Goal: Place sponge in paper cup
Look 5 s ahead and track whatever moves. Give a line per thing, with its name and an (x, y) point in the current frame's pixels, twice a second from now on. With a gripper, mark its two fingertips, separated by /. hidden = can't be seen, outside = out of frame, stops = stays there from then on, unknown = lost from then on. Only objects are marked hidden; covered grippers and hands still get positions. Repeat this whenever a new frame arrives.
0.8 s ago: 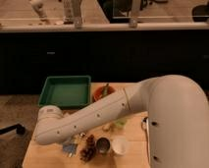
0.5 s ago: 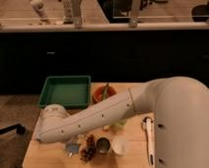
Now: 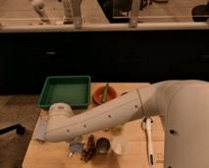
blue sponge: (76, 147) (82, 145) (88, 145) (93, 145) (98, 144) (102, 145) (106, 146) (109, 146) (111, 148) (113, 149) (115, 150)
robot's right gripper: (80, 143)/(74, 143) (85, 141)/(78, 140) (92, 139)/(85, 138) (97, 142)/(91, 140) (101, 140)/(94, 138) (105, 138)/(99, 136) (112, 140)/(106, 138) (114, 144)/(108, 141) (116, 146)/(110, 142) (118, 147)/(111, 144) (119, 147)/(113, 144)

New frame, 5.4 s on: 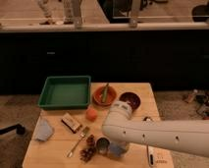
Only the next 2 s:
robot's right gripper: (120, 147)/(114, 144) (122, 147)/(116, 143) (125, 149)/(114, 142) (132, 152)/(108, 138) (132, 152)/(108, 138)

